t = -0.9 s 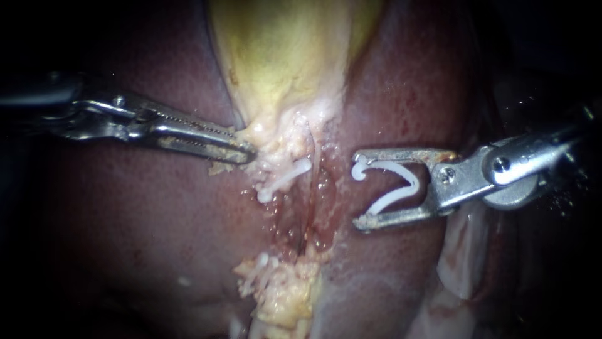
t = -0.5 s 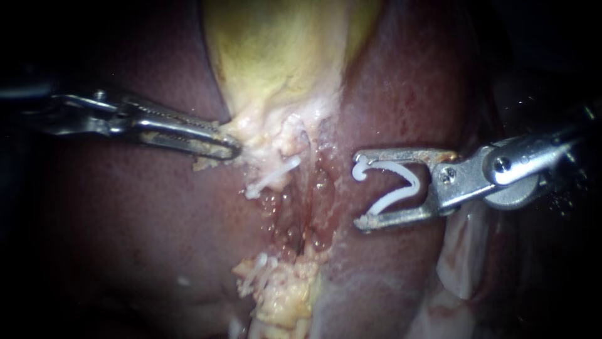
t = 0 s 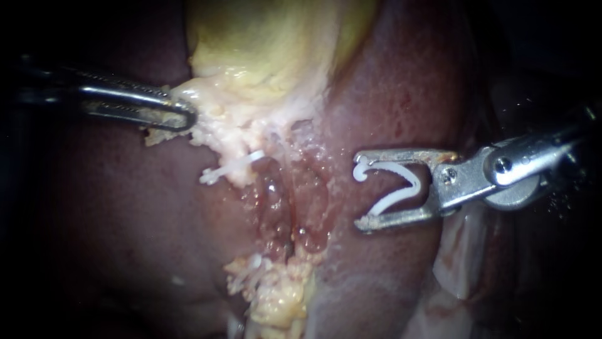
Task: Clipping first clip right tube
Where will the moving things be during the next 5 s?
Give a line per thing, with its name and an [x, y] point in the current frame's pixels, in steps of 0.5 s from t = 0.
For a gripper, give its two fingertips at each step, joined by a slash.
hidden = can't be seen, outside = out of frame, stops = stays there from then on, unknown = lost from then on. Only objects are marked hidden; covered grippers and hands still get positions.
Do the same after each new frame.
white surgical clip: [388, 187] [377, 196] [345, 211] [325, 216] [315, 228] [305, 240] [296, 250] [292, 251] [288, 252] stops
closed white surgical clip: [233, 168] [226, 167] [225, 166] [224, 165] [222, 165] stops
thin pink tube: [291, 194] [287, 195] [286, 195] [285, 195] [284, 195] [284, 196] [283, 196] [281, 197] stops
left gripper: [197, 117]/[192, 126] [188, 116]/[183, 125] [187, 115]/[182, 124] [186, 114]/[181, 123] [184, 114]/[179, 124] stops
right gripper: [356, 156]/[357, 224] [344, 164]/[344, 231] [316, 185]/[315, 245] [299, 193]/[297, 248] [287, 206]/[288, 261] [275, 219]/[278, 273] [264, 230]/[270, 283] [259, 238]/[264, 278] [254, 245]/[257, 274] [251, 250]/[254, 271] [249, 255]/[251, 270]

